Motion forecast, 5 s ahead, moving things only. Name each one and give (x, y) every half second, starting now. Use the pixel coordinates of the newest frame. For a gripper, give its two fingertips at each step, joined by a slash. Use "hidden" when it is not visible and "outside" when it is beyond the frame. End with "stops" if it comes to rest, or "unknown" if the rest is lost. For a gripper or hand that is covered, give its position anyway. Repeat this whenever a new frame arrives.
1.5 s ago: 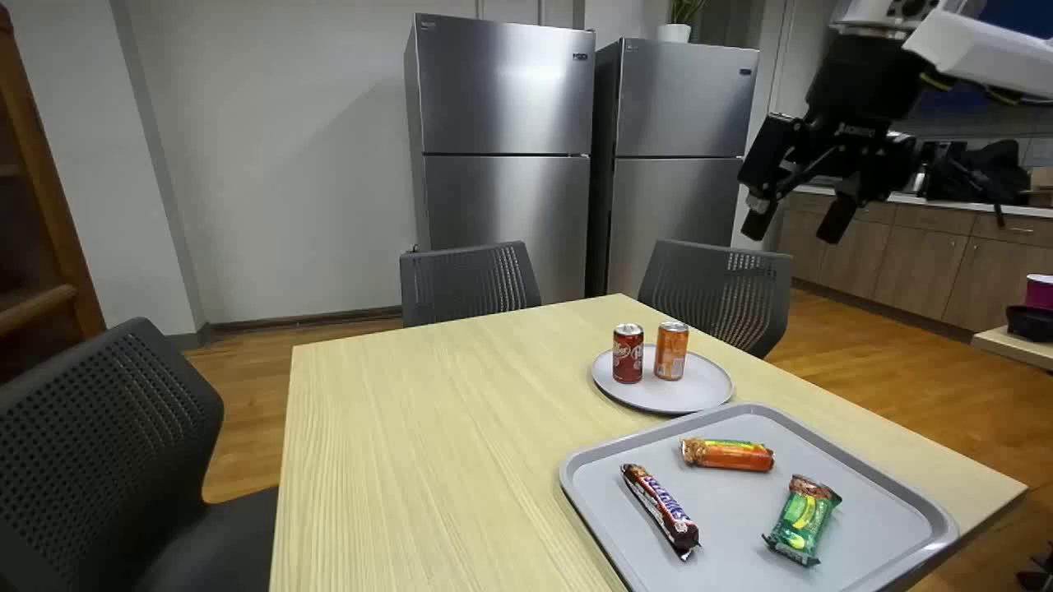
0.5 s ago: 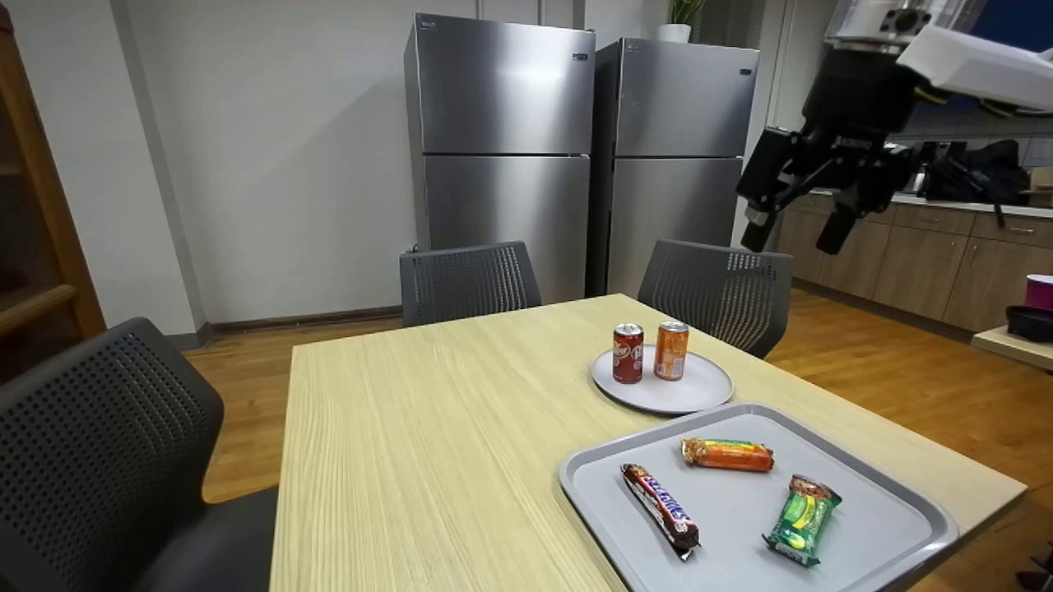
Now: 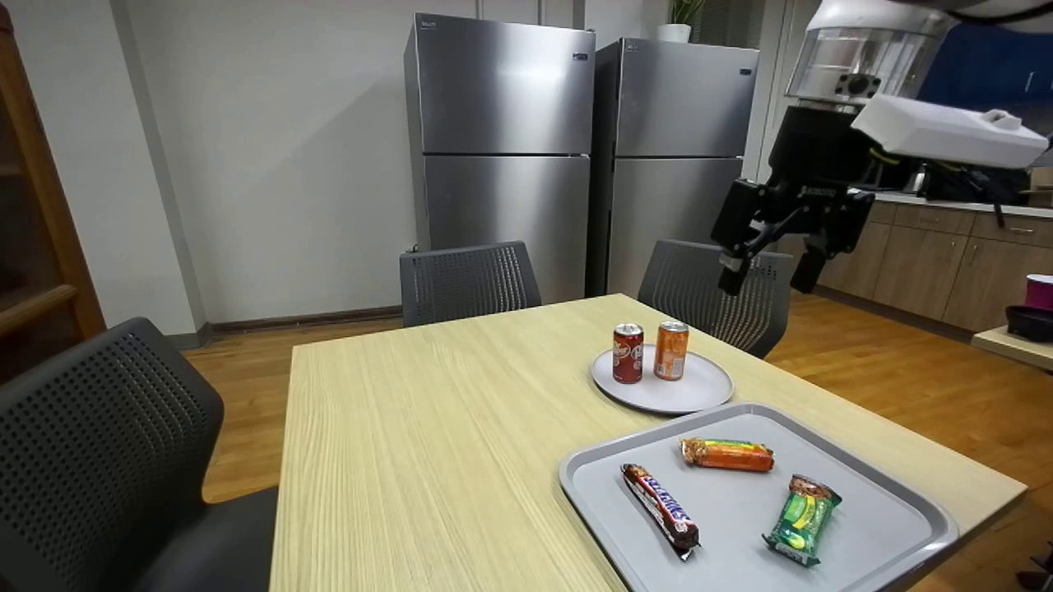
gripper: (795, 287)/(732, 292) (766, 330)/(704, 338) (755, 362)/(694, 375) (745, 387)/(686, 403) (741, 416)/(683, 435) (739, 426)/(681, 445) (739, 426)/(680, 445) (739, 426)/(680, 445) (741, 436)/(683, 456) (731, 454)/(673, 475) (702, 469)/(647, 489)

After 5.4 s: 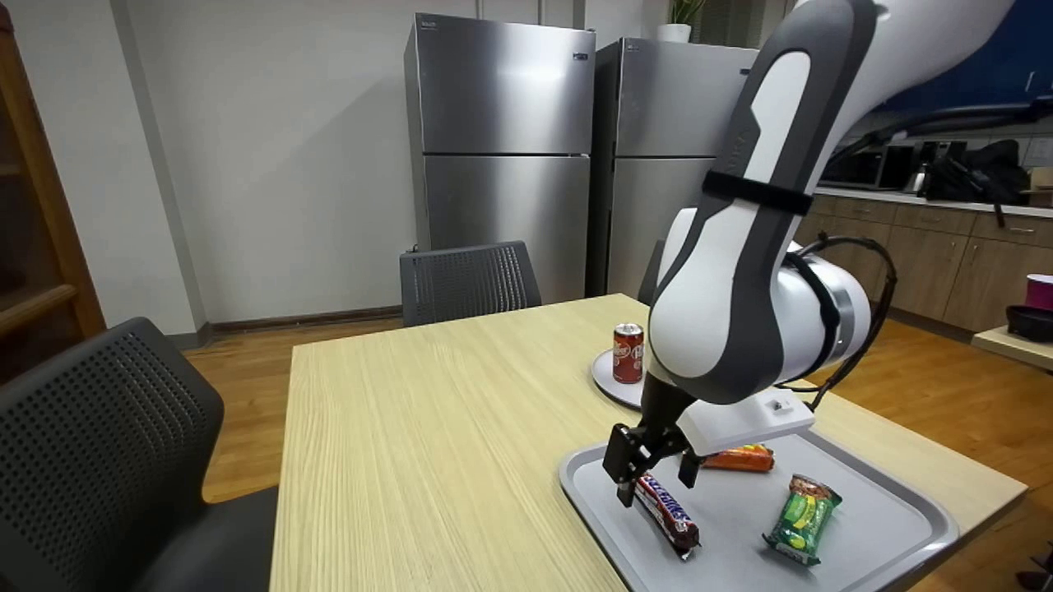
Snickers candy bar: (660, 508) (660, 508) (660, 508) (658, 507) (651, 502) (644, 498) (625, 496) (588, 497) (551, 499) (526, 512) (516, 534)
gripper: (682, 482)/(628, 502) (671, 489)/(618, 509) (670, 490)/(617, 511) (663, 496)/(626, 511) (652, 498)/(641, 502) (646, 497)/(637, 501) (619, 478)/(610, 482) (582, 472)/(573, 477) (543, 477)/(533, 483) (516, 503)/(507, 509) (508, 524)/(499, 530)

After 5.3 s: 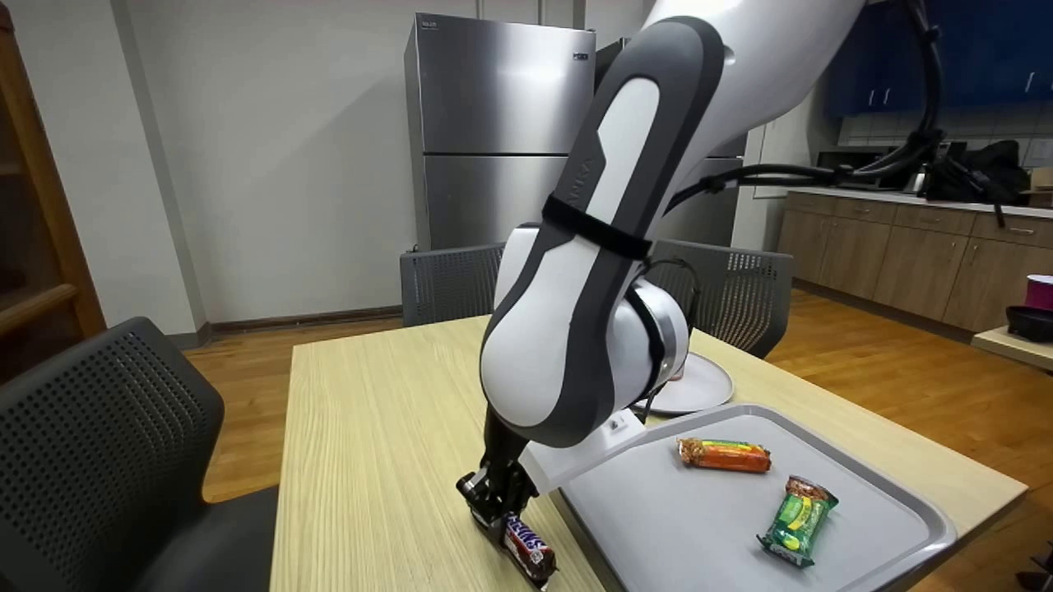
gripper: (507, 529)/(498, 535) (513, 526)/(490, 543) (538, 477)/(486, 510) (596, 436)/(541, 459) (660, 423)/(600, 434) (706, 429)/(641, 431) (710, 429)/(645, 430) (735, 431)/(667, 420) (756, 446)/(692, 423) (744, 465)/(693, 433) (728, 471)/(683, 438)

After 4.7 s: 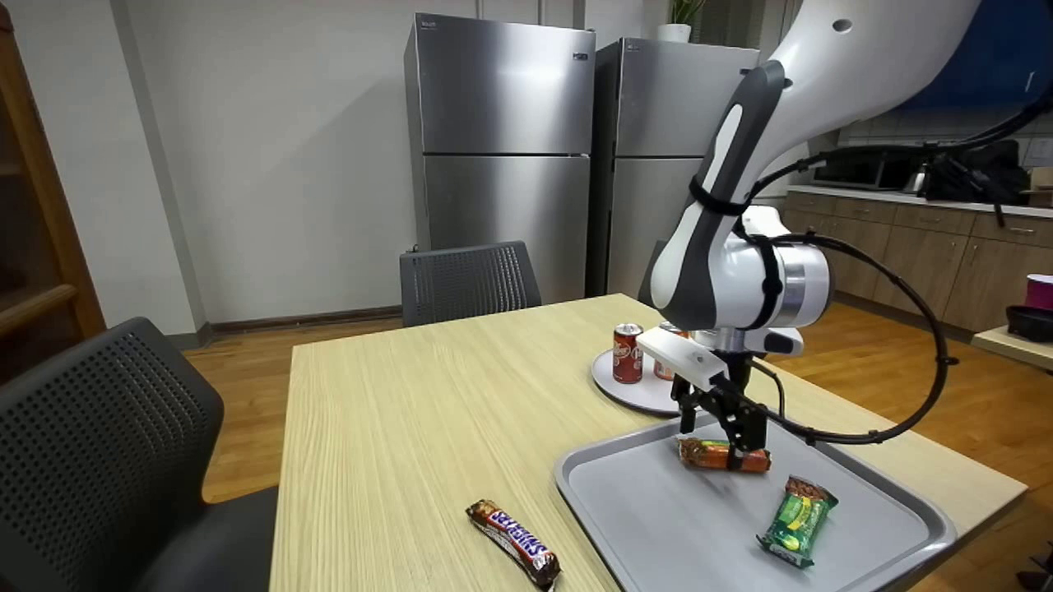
orange snack bar: (724, 455) (724, 455) (723, 455) (719, 450) (742, 437) (766, 424) (798, 418) (836, 418) (870, 418) stops
gripper: (735, 467)/(688, 434) (727, 472)/(682, 438) (724, 470)/(683, 440) (711, 465)/(690, 449) (720, 456)/(698, 441) (754, 434)/(731, 419) (792, 432)/(769, 417) (827, 431)/(804, 416) (860, 431)/(837, 416) stops

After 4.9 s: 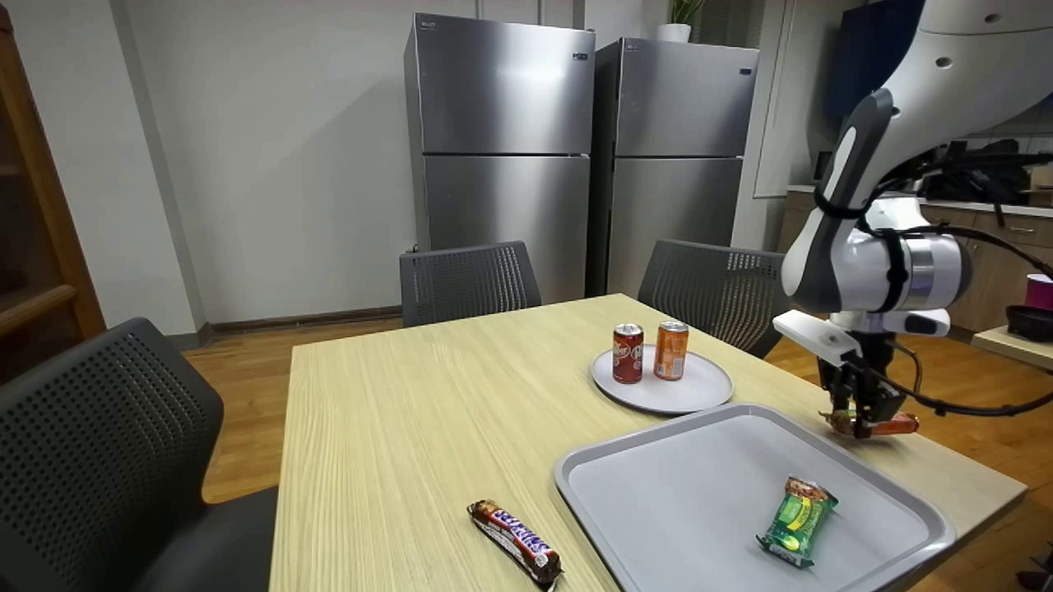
gripper: (864, 437)/(842, 422) (874, 438)/(831, 410) (859, 423)/(810, 394) (843, 414)/(787, 387) (808, 440)/(745, 414) (791, 453)/(724, 428) (791, 454)/(725, 428) (795, 458)/(728, 432) (816, 474)/(744, 447) (825, 505)/(747, 475) (836, 526)/(753, 495)

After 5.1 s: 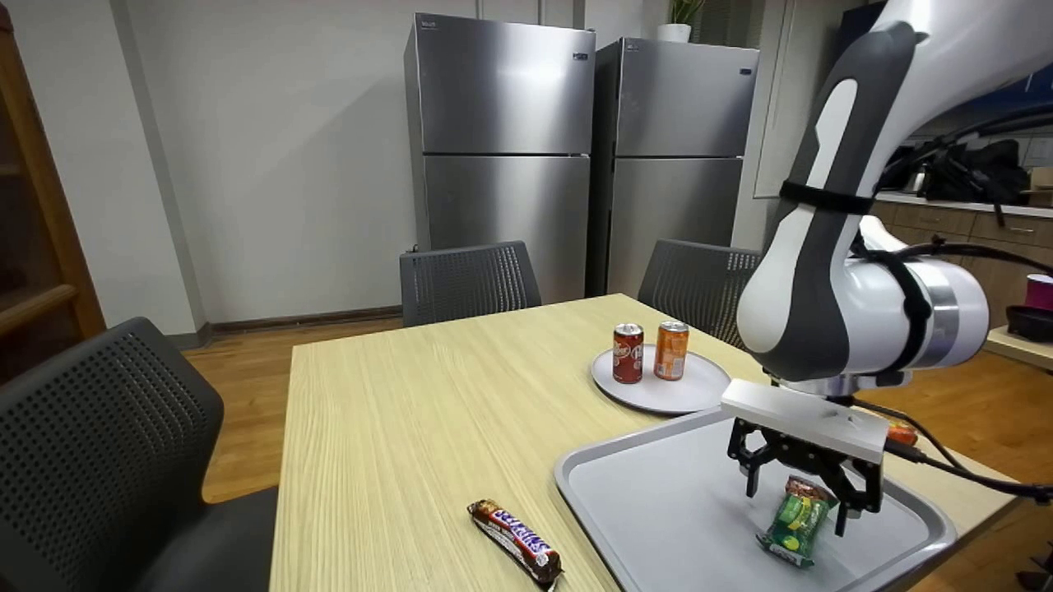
green granola bar: (798, 521) (796, 521) (793, 519) (778, 486) (736, 446) (671, 427) (611, 433) (563, 469) (531, 508) (511, 544) (491, 581)
gripper: (837, 527)/(755, 496) (833, 534)/(764, 507) (813, 531)/(778, 517) (797, 500)/(764, 487) (754, 455)/(723, 443) (688, 432)/(659, 421) (625, 438)/(596, 427) (576, 477)/(544, 468) (533, 516)/(498, 510) (514, 557)/(478, 562) (503, 589)/outside

